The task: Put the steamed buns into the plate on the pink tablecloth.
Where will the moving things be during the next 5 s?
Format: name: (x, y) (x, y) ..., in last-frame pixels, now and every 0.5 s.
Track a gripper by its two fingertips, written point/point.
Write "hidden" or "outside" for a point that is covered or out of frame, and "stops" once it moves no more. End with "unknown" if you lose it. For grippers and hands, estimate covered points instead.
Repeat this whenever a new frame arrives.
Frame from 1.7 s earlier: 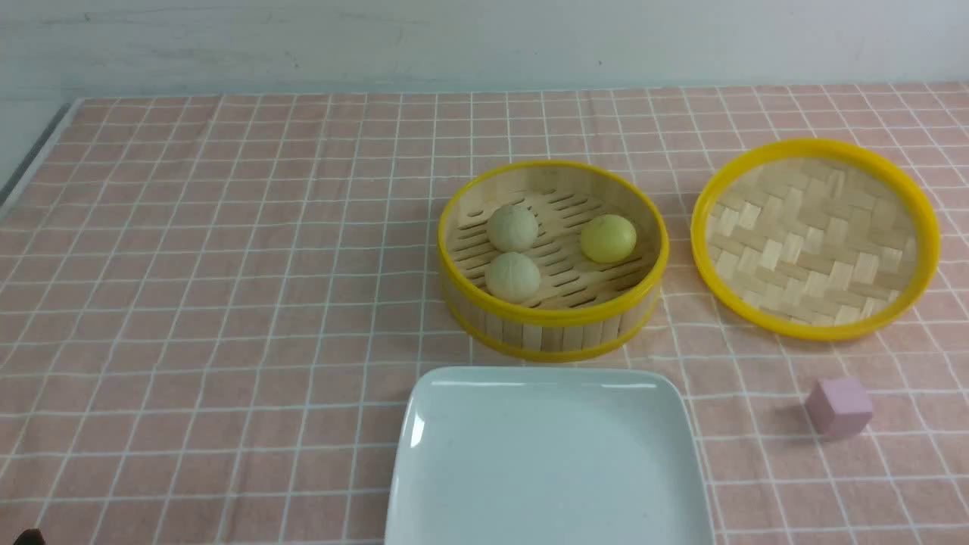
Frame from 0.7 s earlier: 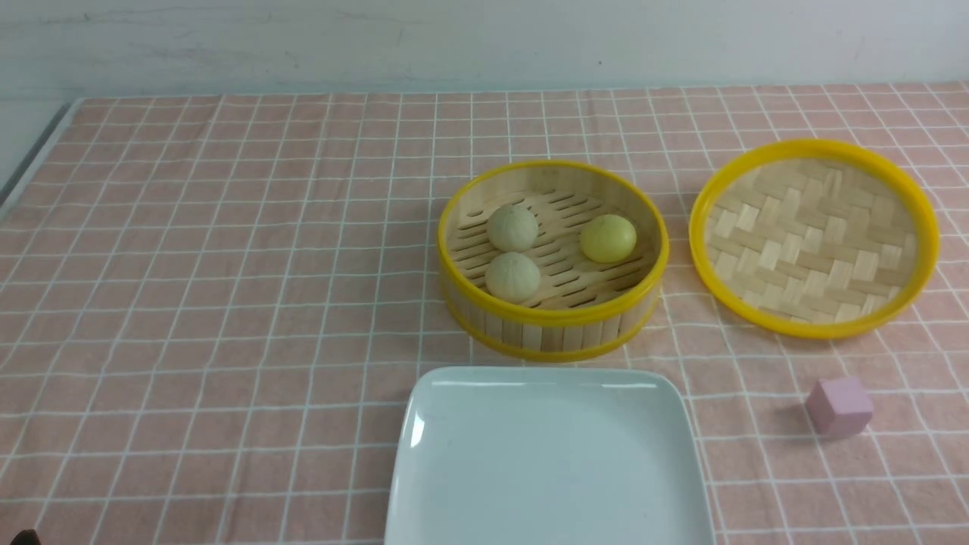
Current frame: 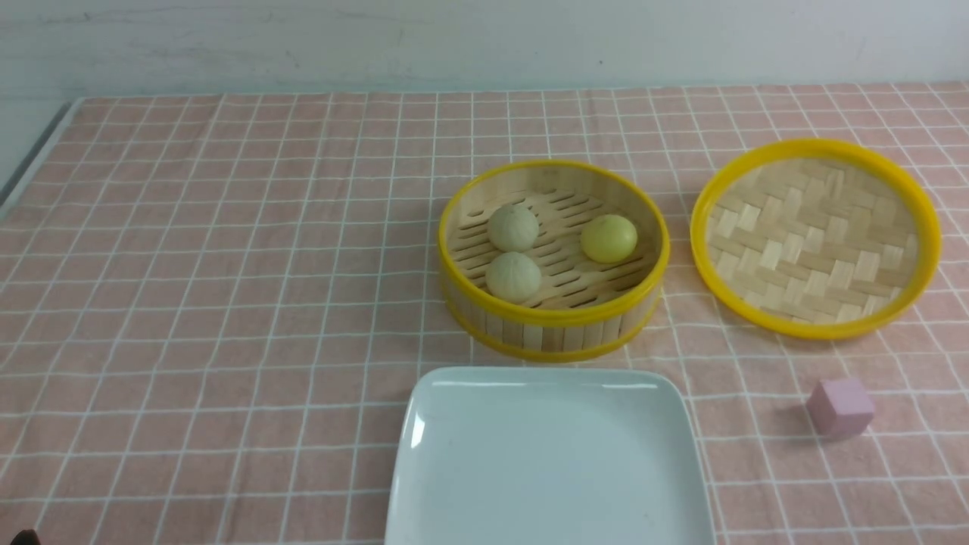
yellow steamed bun: (609, 238) (609, 238) (609, 238) (609, 253) (614, 328) (618, 403) (621, 452) stops
white steamed bun: (513, 277) (513, 277) (513, 277) (513, 277) (513, 277) (513, 277) (513, 277) (513, 277) (517, 262) (527, 226) (522, 320)
robot's left gripper: outside outside outside (73, 506)/(68, 480) (69, 488)/(59, 462) (129, 459)/(154, 439) (280, 351)/(306, 338) (488, 257)/(525, 259) (500, 268)/(532, 274) (530, 206)/(534, 206) (516, 434)/(536, 439)
robot's right gripper: outside outside (731, 301)/(748, 295) (607, 219)/(638, 205) (604, 227)/(607, 225) (620, 404)/(624, 402) (643, 378)/(691, 358) (928, 391)/(929, 391) (927, 373)/(928, 373) (918, 393)/(919, 393) (917, 391)/(919, 390)

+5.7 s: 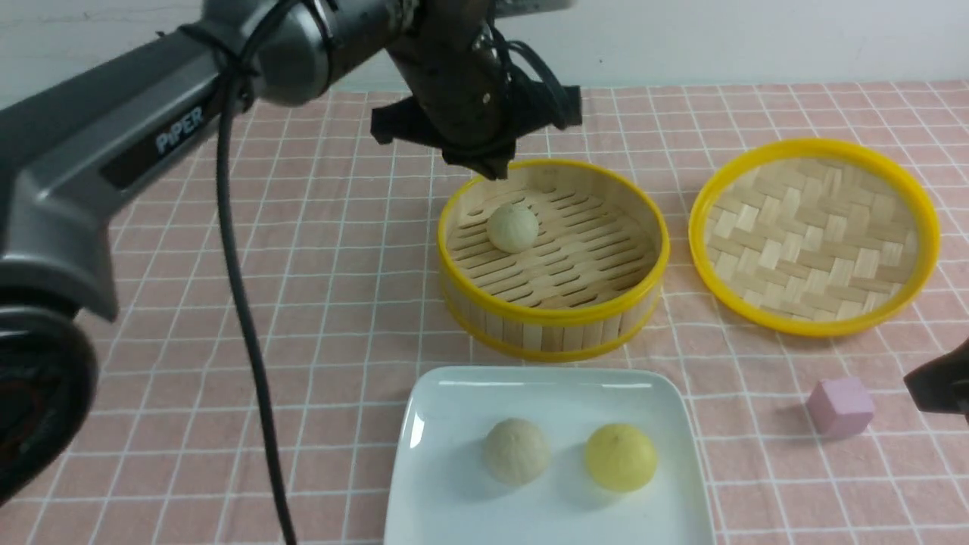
white steamed bun: (513, 227) (511, 230) (478, 273) (430, 457) (460, 523) (463, 536) stops
robot's left gripper: (506, 178)/(509, 178) (492, 210)/(538, 211) (504, 116)/(508, 116) (443, 471)/(448, 471) (471, 484)/(483, 485) (435, 497)/(493, 504) (428, 490)/(488, 499) (431, 487)/(491, 496) (446, 477)/(485, 483) (319, 376)/(324, 377) (246, 464)/(246, 464)
robot's right gripper: (915, 388)/(919, 386) (908, 378)/(914, 375) (907, 377)/(914, 374) (902, 376)/(911, 372) (929, 383)/(932, 382) outside outside outside outside stops

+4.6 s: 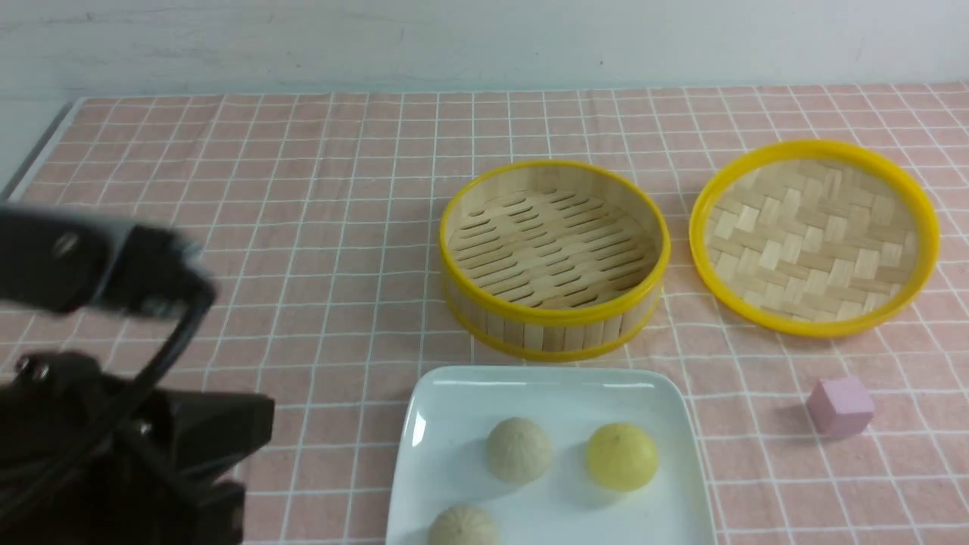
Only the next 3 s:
robot's left gripper: (268, 408)/(268, 408) (252, 487)/(253, 487) (184, 470)/(187, 471) outside/(0, 522) outside stops

